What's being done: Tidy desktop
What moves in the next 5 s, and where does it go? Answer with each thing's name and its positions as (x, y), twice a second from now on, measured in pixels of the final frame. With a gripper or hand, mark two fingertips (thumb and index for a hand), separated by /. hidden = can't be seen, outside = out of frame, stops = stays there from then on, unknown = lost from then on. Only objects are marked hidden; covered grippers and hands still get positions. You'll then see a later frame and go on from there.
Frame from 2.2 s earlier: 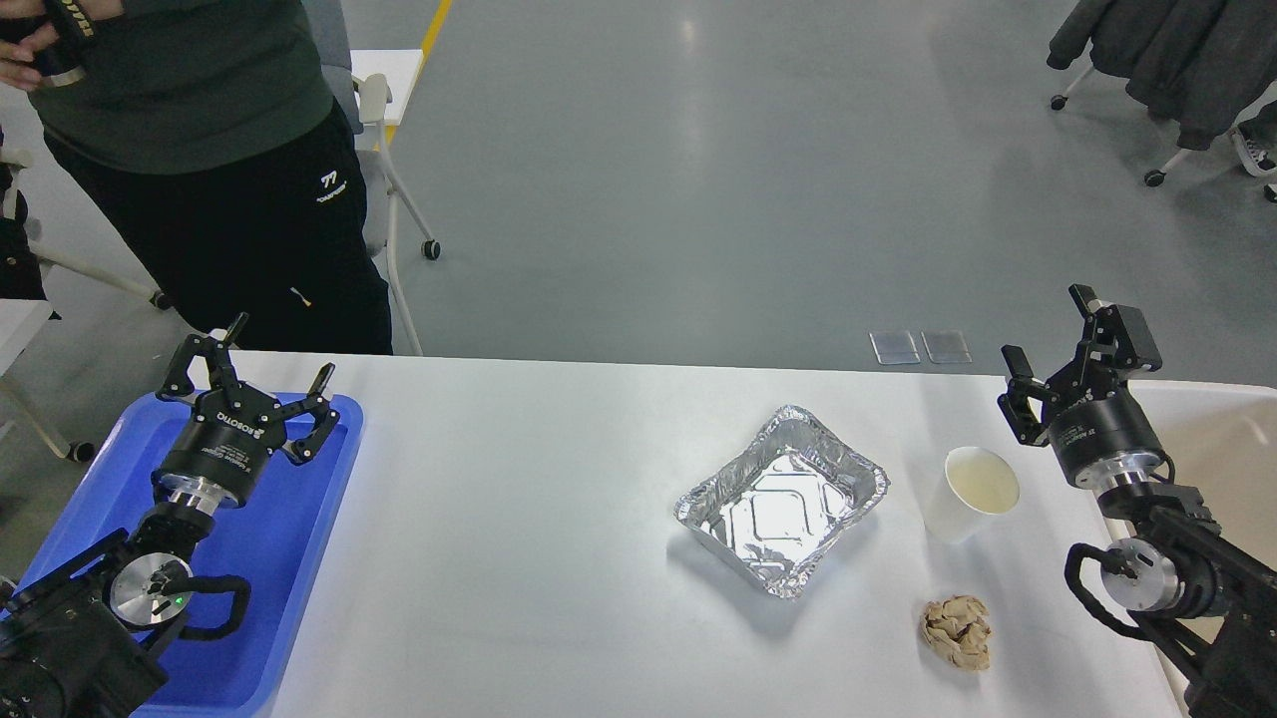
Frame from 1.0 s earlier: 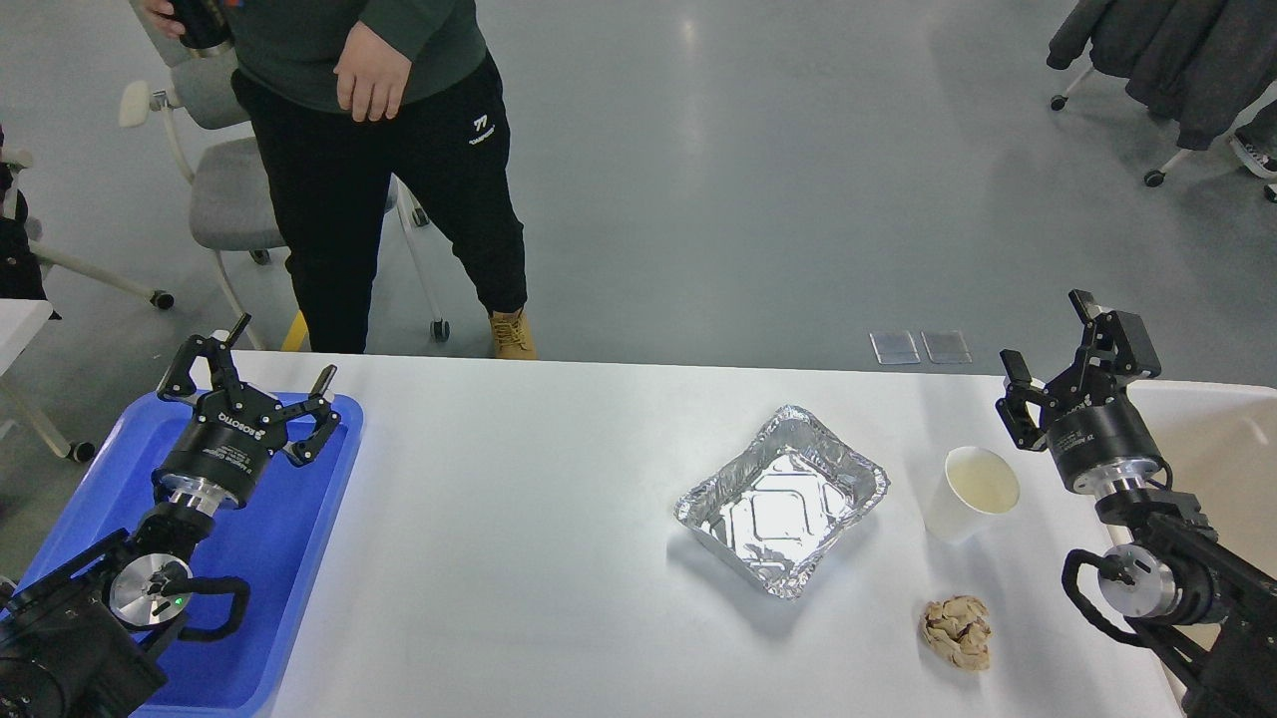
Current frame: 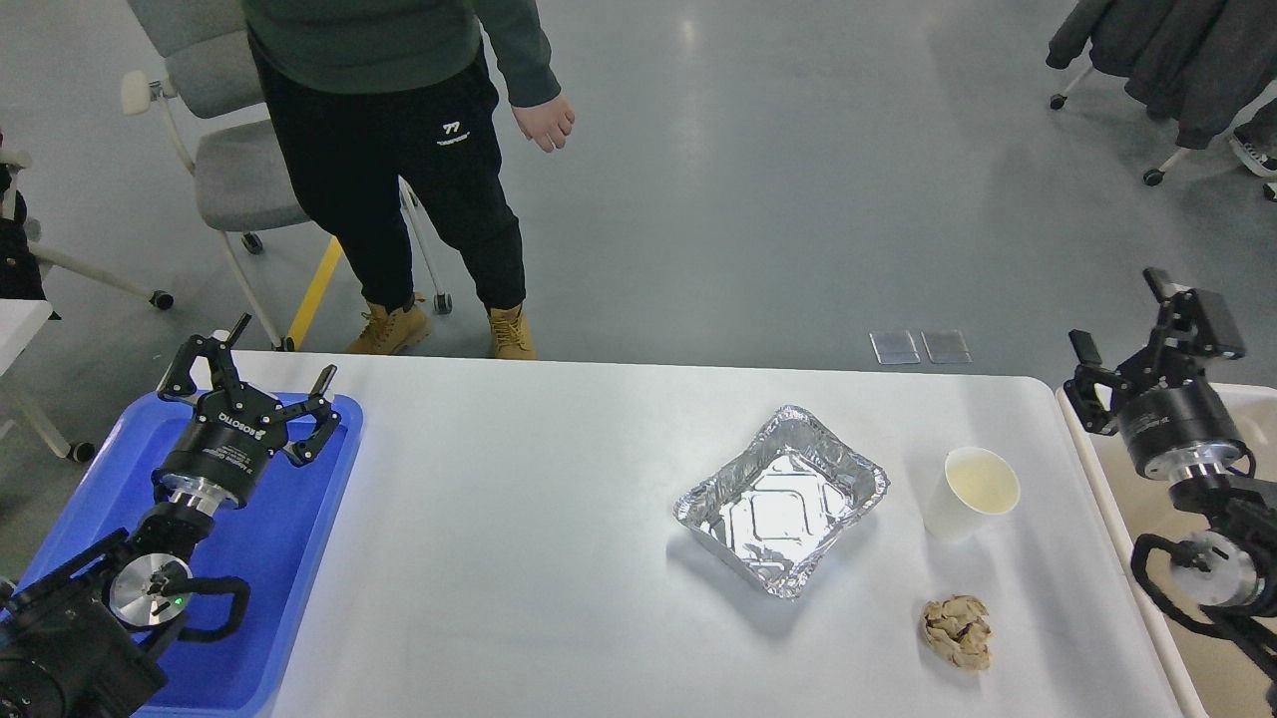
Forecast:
hand on the right: (529, 136)/(547, 150) (375, 109)/(385, 126) (333, 119)/(342, 136) (328, 124)/(338, 142) (331, 115)/(341, 133) (359, 111)/(371, 129) (432, 111)/(449, 130) (397, 120)/(411, 141) (393, 124)/(407, 143) (391, 126)/(405, 146) (421, 123)/(436, 140)
robot's right gripper: (1179, 267)/(1106, 322) outside outside (1219, 292)/outside (1125, 251)/(1216, 233) (1086, 304)/(1174, 274) (1104, 391)/(1197, 393) (1107, 400)/(1203, 414) (1109, 397)/(1210, 401) (1085, 397)/(1182, 398) (1017, 399)/(1104, 396)

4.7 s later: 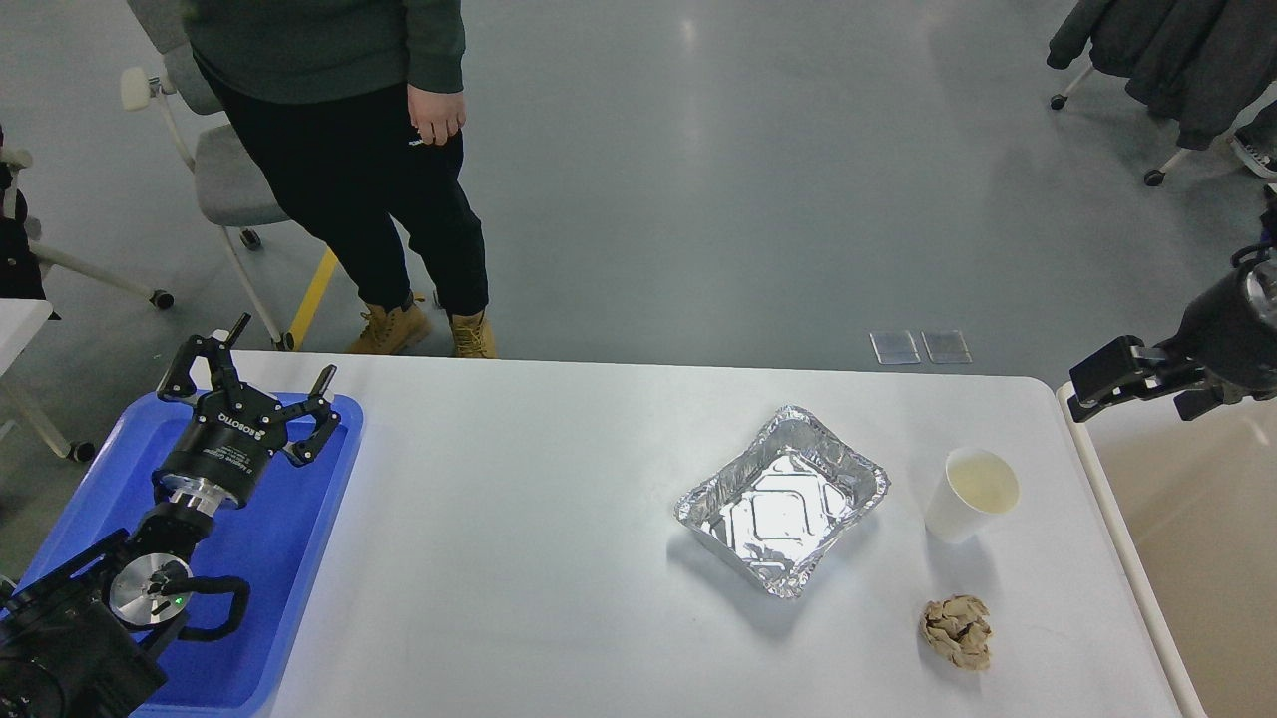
white paper cup: (972, 495) (972, 495) (972, 495) (972, 495) (970, 495) (964, 493) (986, 446) (1068, 344) (1113, 273) (1167, 239) (1267, 289)
hand on the right: (413, 126)/(427, 144) (426, 122)/(442, 138) (423, 124)/(439, 140) (419, 118)/(435, 151) (324, 81)/(340, 121) (394, 62)/(417, 82) (375, 1)/(362, 13) (370, 3)/(363, 30) (368, 6)/(363, 36) (372, 6)/(368, 35) (375, 2)/(373, 32)
robot's right gripper: (1058, 395)/(1151, 395) (985, 415)/(1066, 410) (968, 446)/(1043, 439) (964, 467)/(1036, 465) (968, 476)/(999, 475) (974, 480)/(974, 480) (987, 446)/(987, 446) (1081, 344)/(1081, 344) (1135, 235)/(1135, 235) (1182, 217)/(1182, 217) outside

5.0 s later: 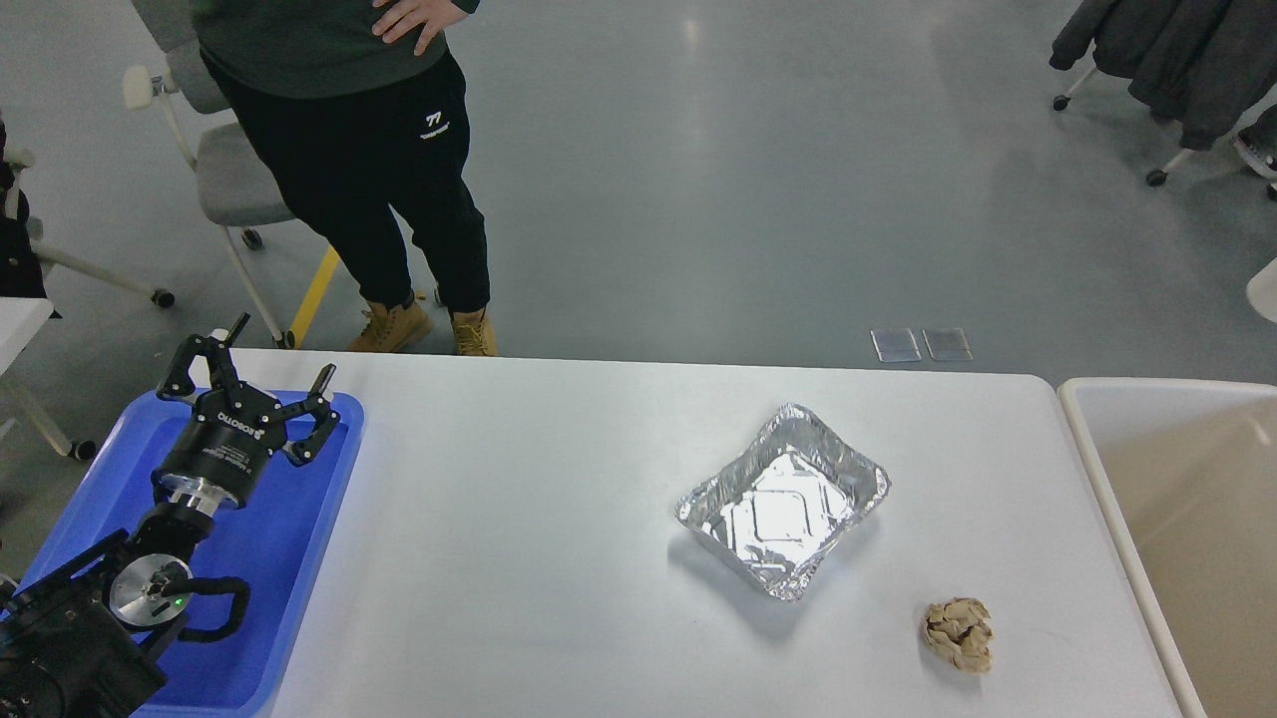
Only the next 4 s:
white paper cup: (1267, 289) hidden (1265, 515) (1250, 528) hidden hidden hidden hidden hidden
hand on the right: (375, 2)/(373, 32) (375, 2)/(373, 32) (380, 0)/(380, 29) (384, 0)/(384, 30) (383, 0)/(383, 30) (384, 1)/(383, 32) (383, 2)/(383, 32) (393, 3)/(393, 34) (404, 4)/(404, 36)
robot's right gripper: outside outside outside (1274, 521)/outside (1267, 501)/outside outside outside (1246, 140)/outside (1087, 192)/(1189, 202)

